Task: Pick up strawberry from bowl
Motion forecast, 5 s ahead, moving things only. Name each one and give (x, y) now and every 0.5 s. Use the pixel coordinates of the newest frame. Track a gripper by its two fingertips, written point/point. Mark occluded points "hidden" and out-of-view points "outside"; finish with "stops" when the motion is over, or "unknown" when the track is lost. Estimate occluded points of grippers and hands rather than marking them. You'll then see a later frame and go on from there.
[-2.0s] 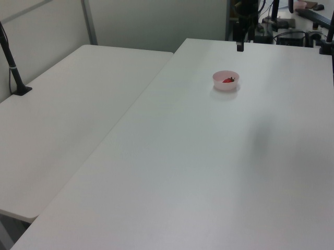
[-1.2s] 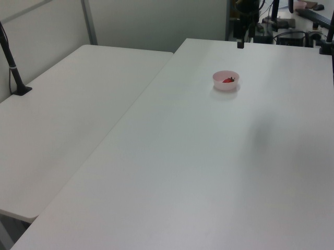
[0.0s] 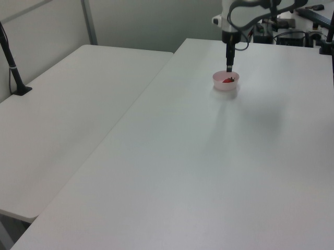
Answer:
gripper: (230, 61)/(229, 71) (230, 67)/(233, 76) (230, 72)/(233, 80) (228, 74)/(231, 82) (226, 71)/(229, 80) (226, 70)/(228, 78) (225, 75)/(227, 84) (225, 77)/(227, 85) (226, 77)/(228, 86) (226, 79)/(231, 87) (226, 80)/(233, 88)

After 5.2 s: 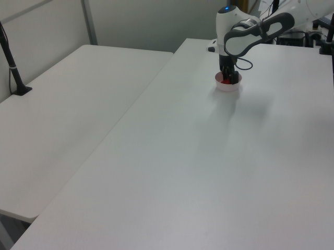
red strawberry: (228, 83) (229, 82) (229, 82) (229, 82) (229, 82) (230, 82) (229, 77) (234, 69) (247, 62) (256, 64) (256, 69)
gripper: (226, 81)/(232, 89) (225, 80)/(230, 87) (226, 77)/(231, 83) (228, 76)/(233, 83) (230, 78)/(234, 85) (231, 81)/(234, 86) (230, 77)/(232, 82) (233, 68)/(235, 73) (255, 57)/(256, 62) (257, 53)/(258, 61) (250, 32)/(247, 42)

